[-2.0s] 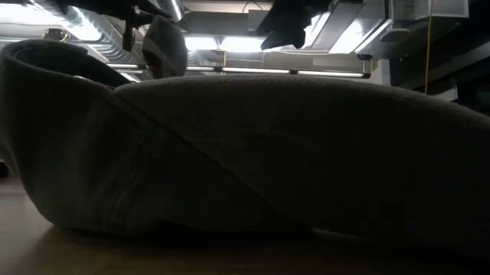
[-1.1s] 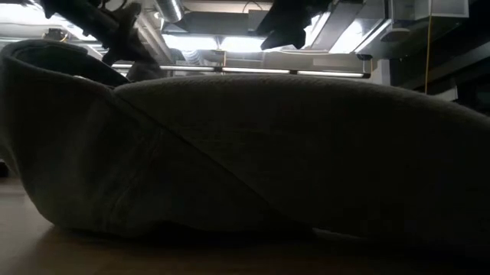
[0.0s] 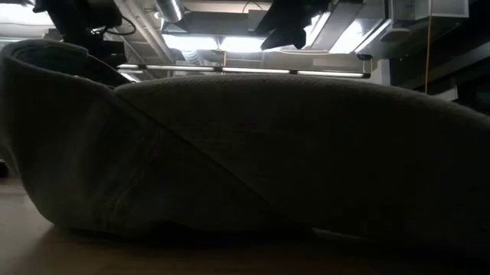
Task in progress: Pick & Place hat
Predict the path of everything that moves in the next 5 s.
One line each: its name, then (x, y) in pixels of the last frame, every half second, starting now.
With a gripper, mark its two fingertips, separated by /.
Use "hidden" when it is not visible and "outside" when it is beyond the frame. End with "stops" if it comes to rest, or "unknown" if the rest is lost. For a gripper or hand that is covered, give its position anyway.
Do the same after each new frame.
grey baseball cap: (241, 151) (241, 151) (241, 151) (241, 151) (241, 151) (241, 151) (241, 151) (241, 151) (237, 163) (273, 139) (289, 61)
robot's left gripper: (109, 101)/(116, 101) (128, 82)/(140, 76) (152, 24)/(155, 6) outside outside outside outside outside outside outside outside
robot's right gripper: (257, 30)/(262, 45) (261, 35)/(267, 50) (261, 30)/(267, 48) outside/(268, 12) outside/(313, 22) outside/(325, 24) (331, 59)/(317, 91) (317, 150)/(315, 170) (302, 155)/(303, 160) (314, 126)/(315, 126) (333, 31)/(333, 32)

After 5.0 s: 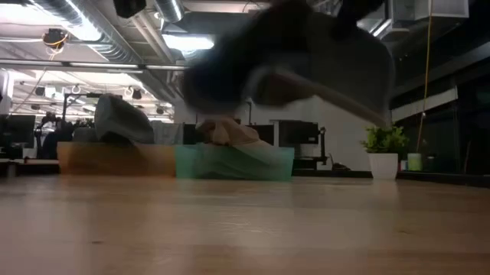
grey baseball cap: (289, 61) (281, 53) (273, 50) (268, 57) (262, 64) (253, 67) (240, 62) (231, 56) (229, 55) (229, 56) (221, 48)
robot's left gripper: outside outside outside (188, 10)/outside (170, 31)/outside (170, 30)/outside (173, 30)/(174, 2) (193, 7)/outside outside (177, 22)/(175, 7) (199, 43)/(201, 28)
robot's right gripper: (333, 31)/(333, 32) (329, 2)/(328, 2) (317, 19)/(316, 18) (312, 29)/(312, 29) (311, 31)/(311, 31) (287, 38)/(287, 37) (278, 36)/(279, 36) (271, 29)/(272, 29) (271, 29)/(271, 28) (274, 29)/(274, 28) (256, 12)/(256, 12)

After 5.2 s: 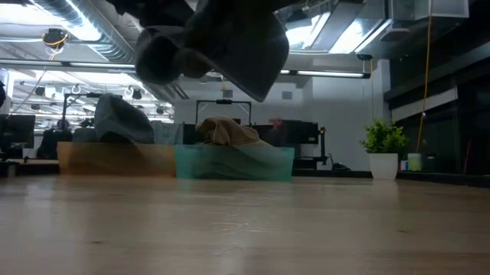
grey baseball cap: (217, 44) (216, 45) (192, 59) (208, 51) (198, 44) (206, 32) (213, 34) (227, 46) (234, 52) (231, 50) (230, 49)
robot's left gripper: (204, 43)/(206, 29) (196, 19)/(196, 18) (190, 15)/(191, 15) outside outside outside outside outside outside (196, 2)/outside outside
robot's right gripper: (254, 11)/(255, 11) (256, 13)/(256, 13) (250, 8)/(253, 11) outside/(244, 15) outside/(228, 2) outside outside outside (231, 25)/(231, 25) (226, 18)/(225, 19) (228, 23)/(228, 23)

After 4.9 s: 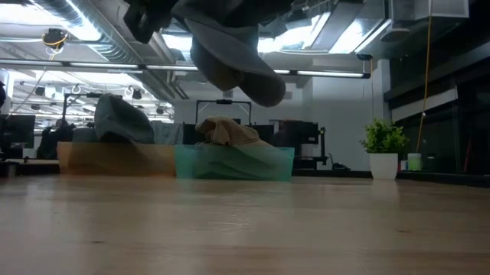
grey baseball cap: (230, 49) (231, 50) (230, 44) (232, 49) (233, 51) (203, 56) (171, 53) (151, 41) (129, 41) (149, 67) (153, 97)
robot's left gripper: (205, 7)/outside outside (213, 4)/outside (216, 6)/outside (217, 8)/(218, 7) outside outside outside (152, 4)/(152, 3) (168, 27)/(168, 27) (168, 62)/(168, 62)
robot's right gripper: (227, 21)/(226, 22) (229, 26)/(229, 26) (232, 31)/(232, 31) (231, 31)/(231, 31) (228, 22)/(228, 23) (246, 26)/(246, 42) (284, 7)/(284, 35) (296, 13)/(298, 31) (289, 26)/(295, 37) (287, 36)/(297, 47) (288, 41)/(297, 51)

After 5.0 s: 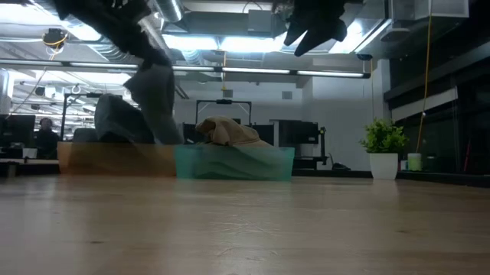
grey baseball cap: (123, 122) (120, 124) (116, 126) stops
grey baseball cap: (153, 97) (136, 119) (129, 119) stops
robot's left gripper: (168, 62)/(168, 62) (136, 96)/(136, 96) (123, 104)/(123, 104) (113, 117)/(119, 115) (120, 91)/(129, 85) (134, 56)/(143, 46) (153, 14)/outside outside outside (185, 2)/outside (196, 11)/outside
robot's right gripper: (288, 41)/(297, 51) (286, 41)/(297, 51) (286, 41)/(297, 51) (286, 41)/(297, 51) (290, 44)/(300, 53) (291, 44)/(302, 54) (280, 36)/(294, 49) (293, 24)/(302, 41) (323, 15)/(319, 46) (367, 13)/(351, 44) (386, 20)/(369, 48)

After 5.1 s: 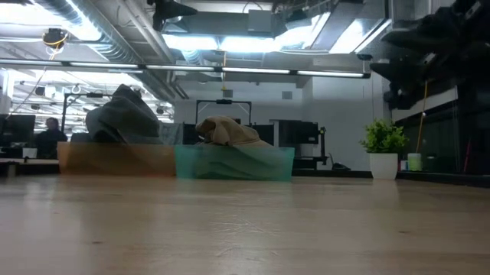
robot's left gripper: (197, 11)/outside (198, 10)/outside (204, 19)/outside (175, 70)/(176, 52) (147, 79)/(140, 59) (125, 80)/(114, 59) (128, 69)/(114, 52) stops
robot's right gripper: (387, 31)/(371, 58) (392, 66)/(382, 88) (390, 65)/(380, 87) stops

